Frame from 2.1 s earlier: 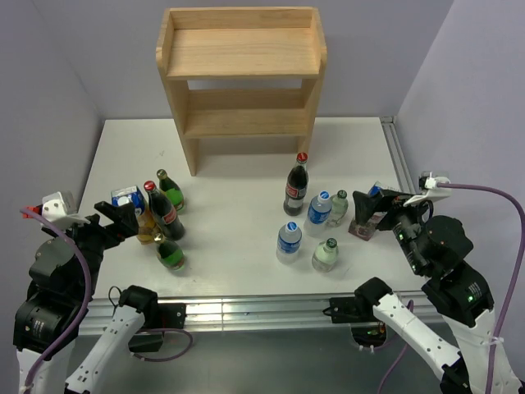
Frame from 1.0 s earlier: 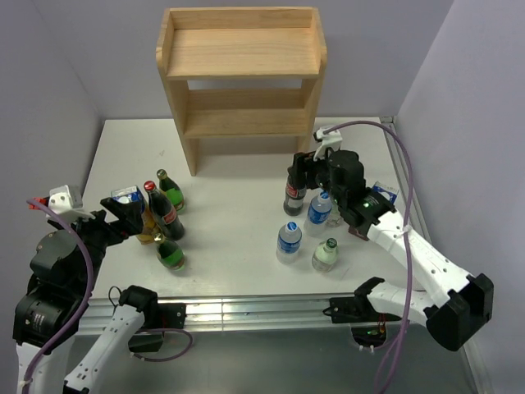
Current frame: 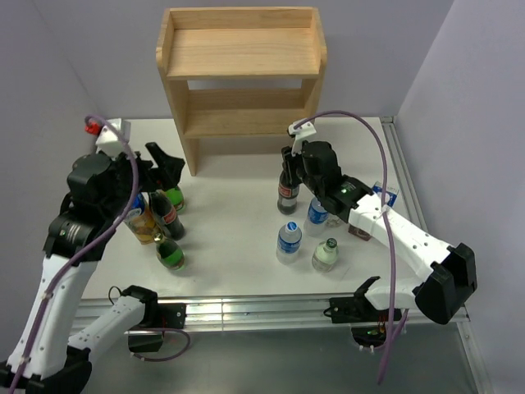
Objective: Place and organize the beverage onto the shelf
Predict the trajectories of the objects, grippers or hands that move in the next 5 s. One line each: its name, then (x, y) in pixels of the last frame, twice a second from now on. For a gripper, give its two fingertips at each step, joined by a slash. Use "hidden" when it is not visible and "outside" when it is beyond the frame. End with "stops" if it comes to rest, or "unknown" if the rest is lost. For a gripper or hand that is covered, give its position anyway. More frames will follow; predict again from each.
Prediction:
cola bottle with red cap: (290, 183) (286, 177) (281, 175) (271, 196) (265, 208) (263, 208) (260, 208) (253, 211) (241, 201) (225, 130) (209, 61)
robot's left gripper: (153, 162)/(183, 160) (198, 148)/(226, 155) (249, 175)/(269, 200) (261, 190)/(276, 219) (264, 201)/(276, 227) (265, 205)/(275, 226) (262, 201)/(273, 223) (254, 204)/(267, 224) (240, 200)/(256, 217) (217, 131)/(244, 139) (197, 62)/(228, 66)
robot's right gripper: (285, 163)/(294, 160) (279, 147)/(289, 142) (278, 144)/(287, 138) (264, 171)/(270, 163) (255, 186)/(260, 175) (251, 188)/(257, 177) (246, 186)/(251, 175) (235, 182)/(245, 158) (255, 181)/(271, 152) (303, 170)/(334, 155) (307, 190)/(339, 181)

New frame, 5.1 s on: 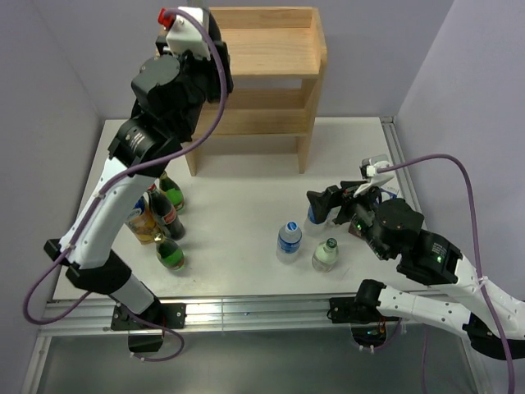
cola bottle with red cap: (207, 53) (193, 41) (186, 37) (187, 35) (190, 32) (191, 27) (189, 23) stops
robot's left gripper: (195, 51)/(226, 54) (174, 29)/(205, 31) (169, 24)/(198, 24) (170, 18)/(198, 17) (175, 12)/(203, 13) (174, 1)/(200, 1) outside outside outside (175, 6)/(206, 10) (174, 7)/(209, 12)
robot's right gripper: (307, 191)/(339, 182) (309, 199)/(339, 191) (310, 203)/(340, 194) (309, 206)/(339, 197) (310, 207)/(340, 198) (308, 211)/(337, 201) (304, 214)/(332, 203) stops

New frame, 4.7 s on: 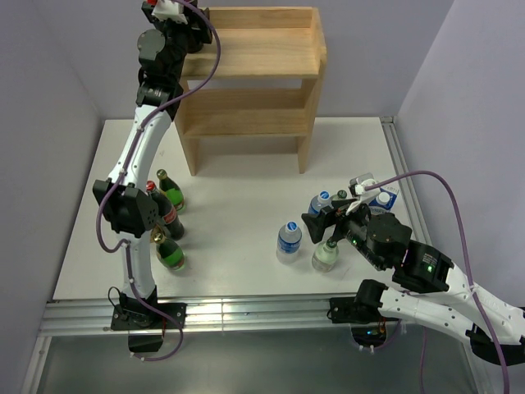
cola bottle with red cap: (165, 213) (165, 213) (165, 213) (165, 213) (165, 213) (165, 213) (165, 213) (166, 213) (189, 212) (219, 205) (248, 198)
robot's left gripper: (175, 6)/(207, 10) (172, 10)/(207, 15) (166, 18)/(201, 23) (124, 31)/(163, 27) (100, 110)/(134, 95) (73, 180)/(108, 159) (77, 188)/(113, 170) (86, 187)/(122, 173) (124, 179)/(157, 176) (172, 173)/(197, 181) (219, 169)/(236, 185)
robot's right gripper: (302, 214)/(330, 202) (302, 214)/(329, 202) (299, 215)/(327, 203) (276, 216)/(301, 200) (225, 217)/(243, 194) (173, 210)/(188, 187) (143, 208)/(158, 187) (146, 195)/(152, 187) (170, 199)/(178, 189) (208, 185)/(216, 174) (235, 175)/(244, 164)

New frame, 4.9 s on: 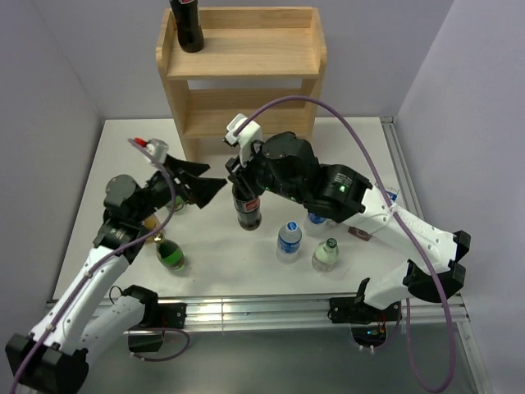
cola bottle with red cap: (245, 198) (268, 199) (273, 195) (271, 200) (269, 205) (264, 206) (256, 202) (242, 179) (211, 110) (197, 70) (188, 43)
water bottle with blue label: (289, 242) (305, 251) (297, 273) (293, 273) (290, 273) stops
clear glass bottle with green cap: (326, 255) (334, 256) stops
robot's left gripper: (210, 167)/(226, 181) (253, 183)/(266, 210) (254, 183)/(269, 209) (257, 188)/(270, 215) (261, 194)/(273, 223) (265, 200)/(276, 226) (264, 198)/(275, 217) (236, 189)/(254, 202) (200, 112)/(227, 114) (177, 57)/(205, 56) (173, 39)/(202, 39)
robot's right gripper: (230, 175)/(239, 164) (257, 179)/(266, 169) (261, 176)/(270, 166) (259, 181)/(268, 171) (258, 184)/(265, 175) (253, 187)/(260, 178) (249, 179)/(262, 165) (266, 162)/(288, 141) (282, 179)/(310, 165) (286, 191)/(312, 180) (282, 196)/(307, 186)

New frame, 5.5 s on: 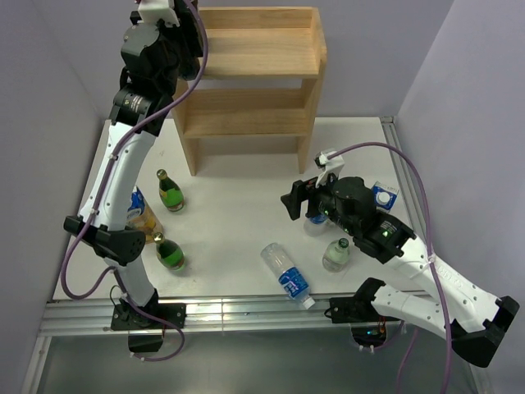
robot's left gripper: (168, 26)/(196, 25) (164, 17)/(191, 16) (166, 13)/(192, 12) (168, 9)/(194, 7) (170, 10)/(196, 9) (172, 10)/(198, 9) (175, 10)/(200, 9) (174, 12)/(201, 11) (182, 32)/(214, 32) (180, 41)/(212, 39) (179, 44)/(207, 42)

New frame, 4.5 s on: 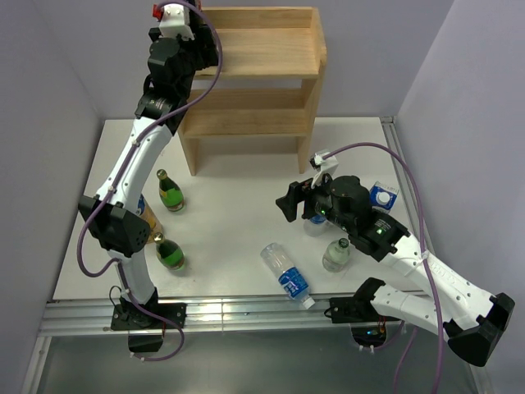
robot's left gripper: (181, 41)/(212, 39) (179, 44)/(208, 42) (178, 44)/(204, 42) (175, 44)/(202, 42) (175, 45)/(204, 42) (170, 45)/(202, 41) (150, 43)/(186, 38) (93, 113)/(126, 90) (97, 181)/(129, 160) (107, 208)/(140, 192) (107, 201)/(141, 187)
robot's right gripper: (278, 200)/(300, 190) (277, 200)/(299, 190) (277, 201)/(299, 190) (277, 201)/(299, 190) (277, 201)/(299, 190) (277, 201)/(299, 190) (277, 201)/(299, 190) (270, 203)/(290, 191) stops

